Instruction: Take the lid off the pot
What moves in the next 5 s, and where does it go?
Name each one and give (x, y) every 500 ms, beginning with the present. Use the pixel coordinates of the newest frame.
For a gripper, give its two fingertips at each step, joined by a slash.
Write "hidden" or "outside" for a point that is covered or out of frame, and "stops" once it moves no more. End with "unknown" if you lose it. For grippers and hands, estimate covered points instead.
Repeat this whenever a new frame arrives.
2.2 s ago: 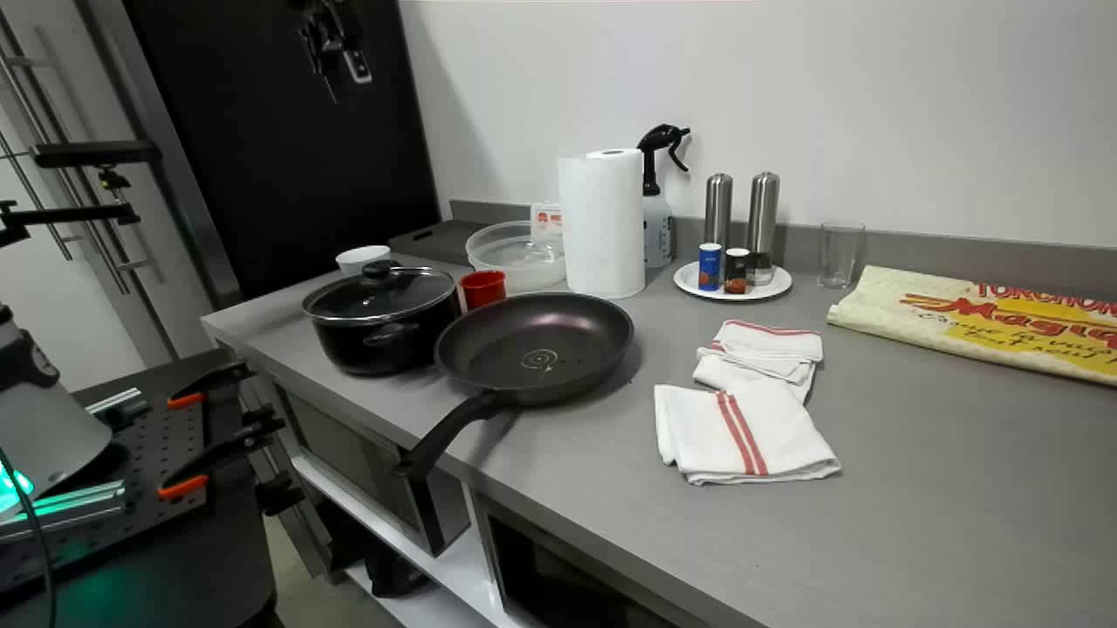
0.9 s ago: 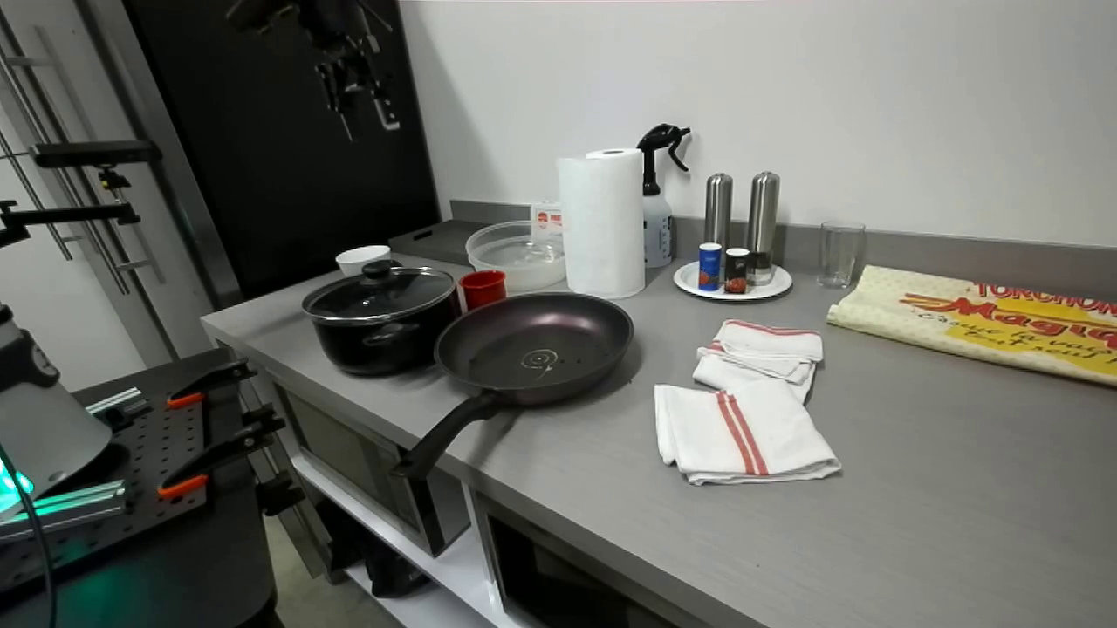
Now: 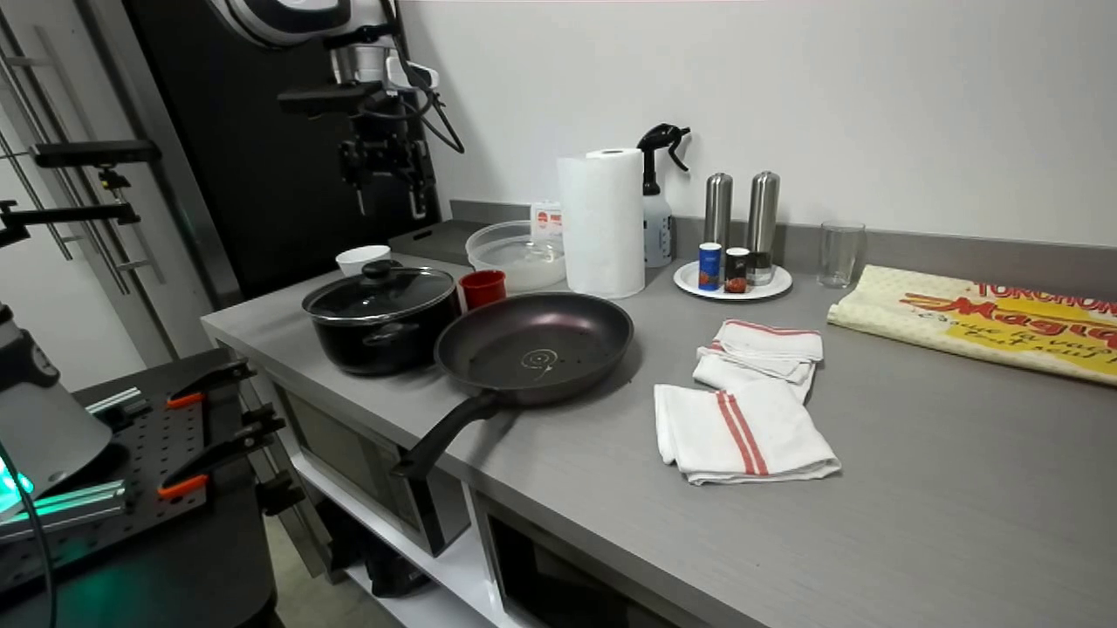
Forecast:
glass pot lid with black knob: (379, 291) (379, 291) (379, 291) (379, 291) (379, 291) (379, 291) (379, 291) (379, 291) (380, 291) (377, 283) (369, 269)
gripper: (421, 217)/(375, 215) (425, 237)/(377, 234) (427, 257)/(379, 253) (422, 270)/(375, 265) (422, 269)/(375, 265) (415, 274)/(368, 269) (405, 281)/(358, 276) (395, 278)/(368, 275) (394, 277)/(369, 275) (391, 272)/(366, 270) (385, 246)/(360, 246)

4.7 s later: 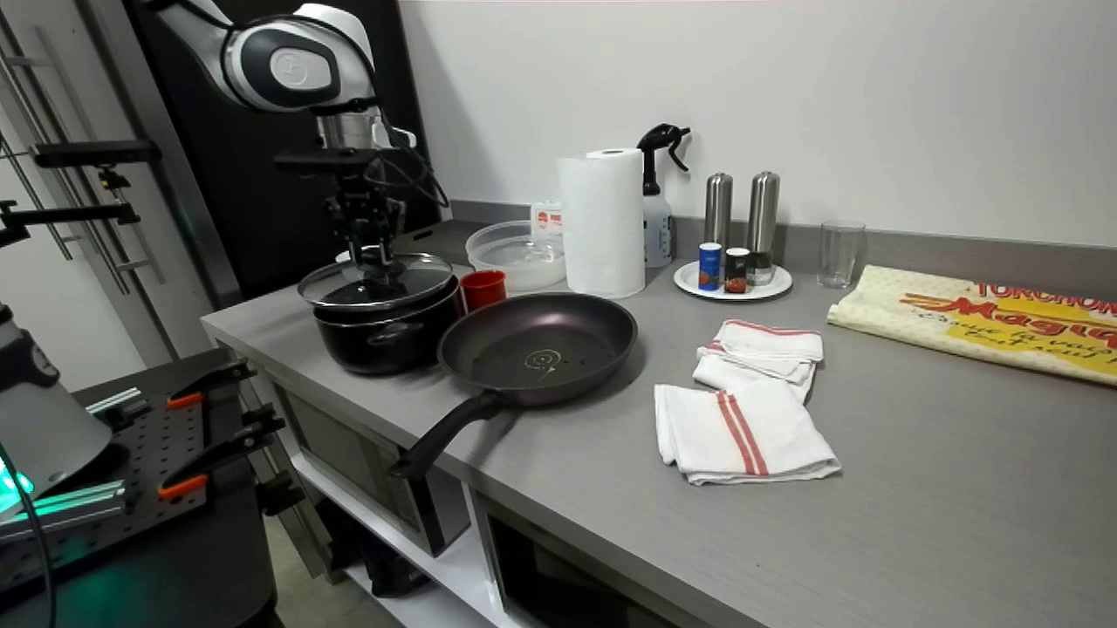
glass pot lid with black knob: (375, 279) (365, 264) (357, 263) (354, 264) (352, 265) (349, 265) (345, 265) (332, 264) (320, 264) (316, 268) (317, 277)
gripper: (389, 263)/(364, 262) (381, 244)/(355, 244) (372, 245)/(345, 246) (372, 246)/(345, 248) (372, 247)/(345, 250) (372, 247)/(346, 250) (367, 248)/(340, 251) (349, 242)/(323, 247) (333, 242)/(307, 249) (331, 246)/(307, 253) (332, 258)/(310, 264)

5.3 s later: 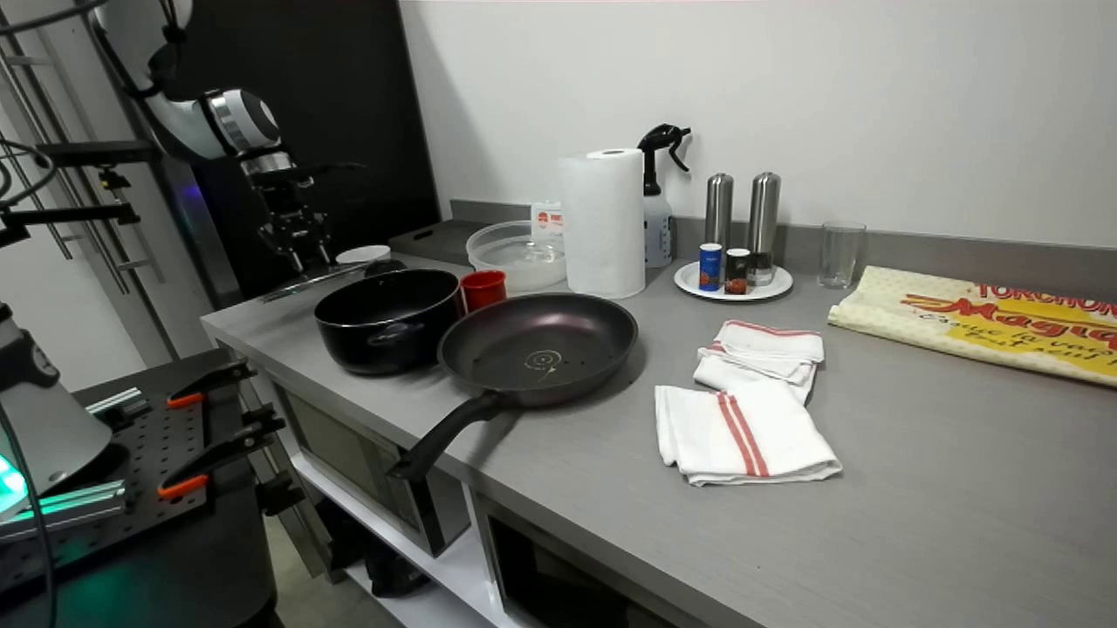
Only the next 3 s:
glass pot lid with black knob: (316, 279) (318, 282) (332, 288) (343, 299) (344, 309) stops
gripper: (330, 261)/(308, 268) (330, 265)/(308, 271) (349, 270)/(328, 277) (357, 280)/(337, 287) (357, 289)/(337, 296) (359, 287)/(334, 296) (366, 270)/(326, 284)

